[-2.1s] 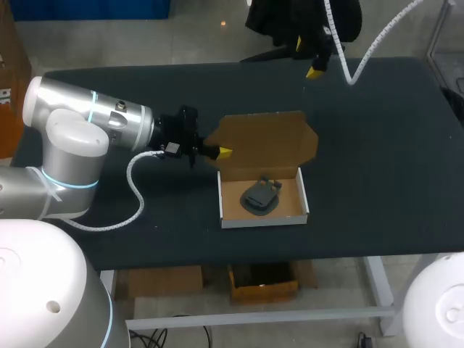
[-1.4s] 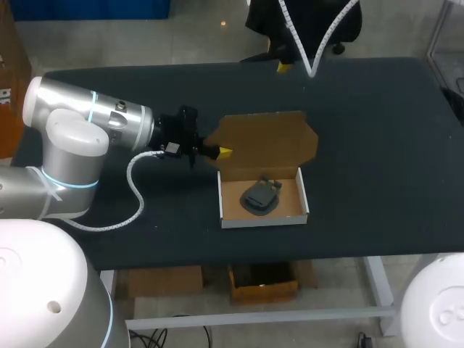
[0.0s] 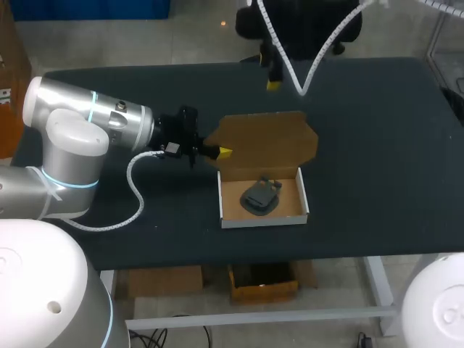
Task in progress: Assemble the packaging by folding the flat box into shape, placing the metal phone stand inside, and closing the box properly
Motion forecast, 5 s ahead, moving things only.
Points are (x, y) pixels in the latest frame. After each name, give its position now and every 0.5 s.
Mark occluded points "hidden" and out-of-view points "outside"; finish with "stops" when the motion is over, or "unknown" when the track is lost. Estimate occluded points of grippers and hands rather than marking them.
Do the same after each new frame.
robot's right gripper: (268, 72) (265, 79) (263, 89) (259, 98) (260, 105) (262, 114) (261, 119) (260, 122) (261, 126) (261, 129) (260, 121)

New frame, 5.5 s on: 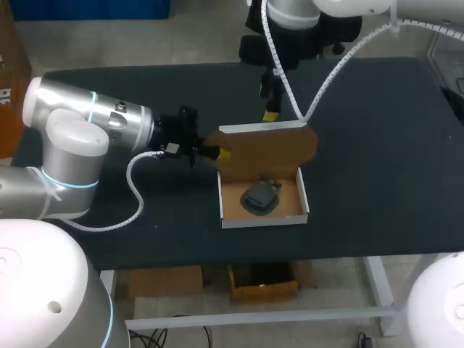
white cardboard box: (262, 173) (262, 173) (262, 173) (263, 176) (265, 180) (266, 182) (266, 184) (266, 186) (266, 188) (266, 190) (266, 192)
robot's left gripper: (225, 149) (225, 149) (225, 149) (225, 153) (226, 158) (229, 160) (228, 158) (228, 160) (228, 161) (229, 163) (229, 169)
robot's right gripper: (267, 103) (272, 89) (270, 90) (276, 96) (284, 105) (288, 113) (291, 120) (299, 129) (297, 134) (305, 142) (307, 150)

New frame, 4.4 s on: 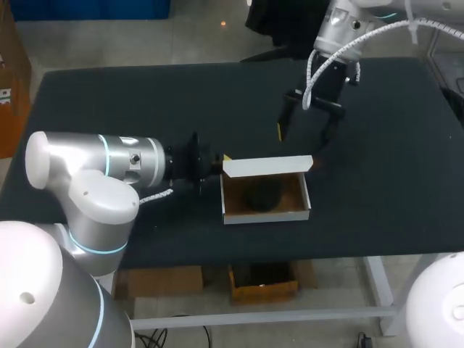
robot's left gripper: (229, 162) (229, 168) (229, 169) (229, 171) (229, 171) (230, 172) (229, 172) (220, 175) (205, 180) (183, 180) (172, 170)
robot's right gripper: (303, 142) (307, 148) (306, 156) (309, 160) (310, 164) (312, 167) (312, 169) (311, 169) (310, 170) (309, 172) (308, 174)

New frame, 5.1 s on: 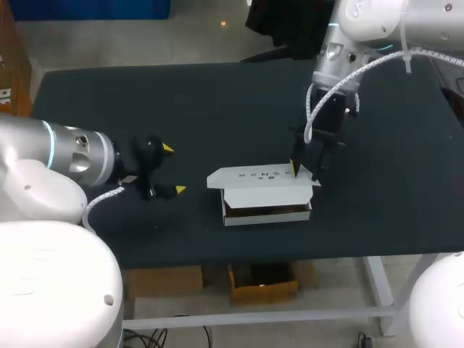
robot's left gripper: (173, 169) (182, 164) (181, 158) (183, 156) (192, 155) (197, 154) (201, 155) (209, 164) (215, 174) (216, 179) (217, 183)
robot's right gripper: (308, 174) (306, 176) (307, 179) (308, 184) stops

